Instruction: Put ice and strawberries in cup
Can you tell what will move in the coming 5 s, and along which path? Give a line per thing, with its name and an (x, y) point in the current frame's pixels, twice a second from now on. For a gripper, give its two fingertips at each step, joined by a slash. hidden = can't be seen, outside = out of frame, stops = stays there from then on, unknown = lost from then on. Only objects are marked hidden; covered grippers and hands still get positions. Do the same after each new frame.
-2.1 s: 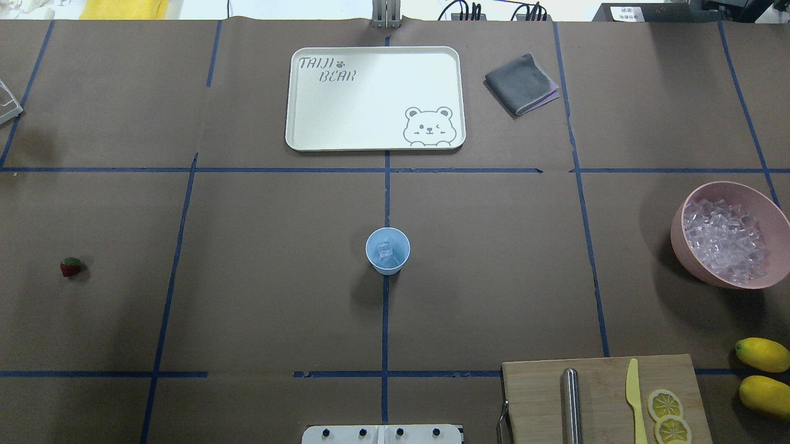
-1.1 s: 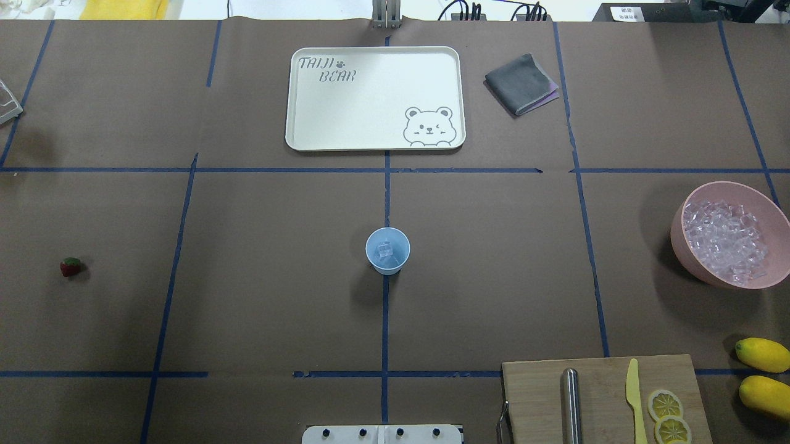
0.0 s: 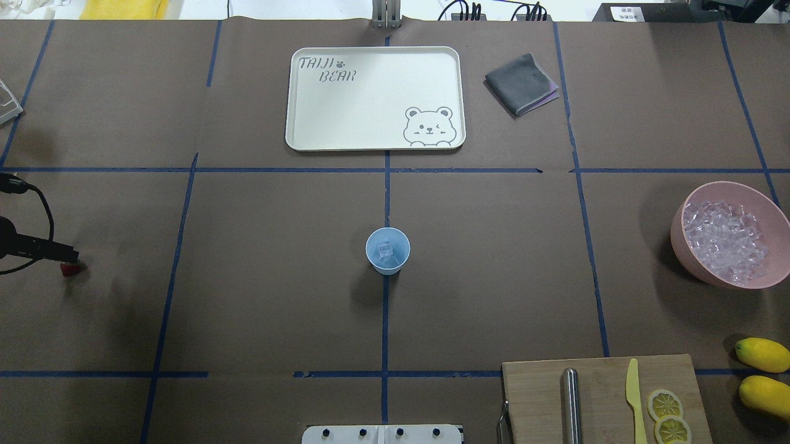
red strawberry: (72, 266) (72, 266) hidden (72, 266) (70, 267) (54, 266) (41, 248) (82, 219) (218, 226) (316, 230) (379, 228)
black robot gripper: (52, 257)/(77, 258) (64, 265)/(89, 266) (64, 268)/(88, 269) (65, 268)/(83, 268) (64, 268)/(78, 268) (47, 267)/(62, 267) (34, 250)/(49, 251) (74, 219)/(92, 220) (210, 227)/(229, 228) (307, 231)/(327, 232) (368, 228)/(390, 228)

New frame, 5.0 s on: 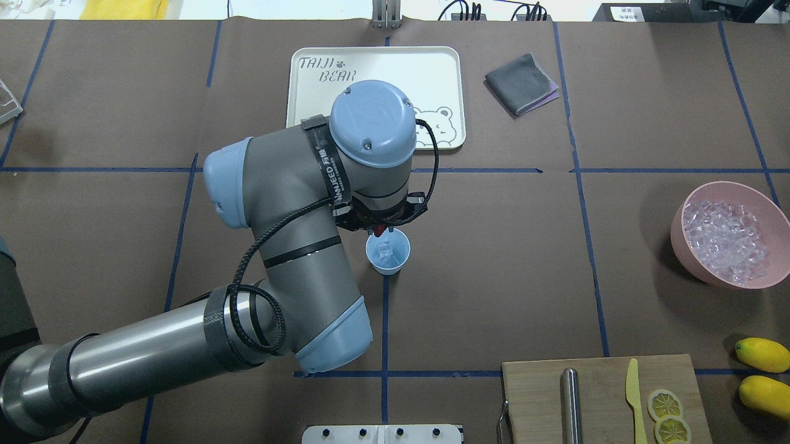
red strawberry: (380, 228) (386, 242) (380, 258) stops
black robot gripper: (369, 228)/(391, 228) (375, 237)/(401, 237) (349, 233)/(396, 234) (307, 222)/(367, 226) outside outside outside outside outside outside outside

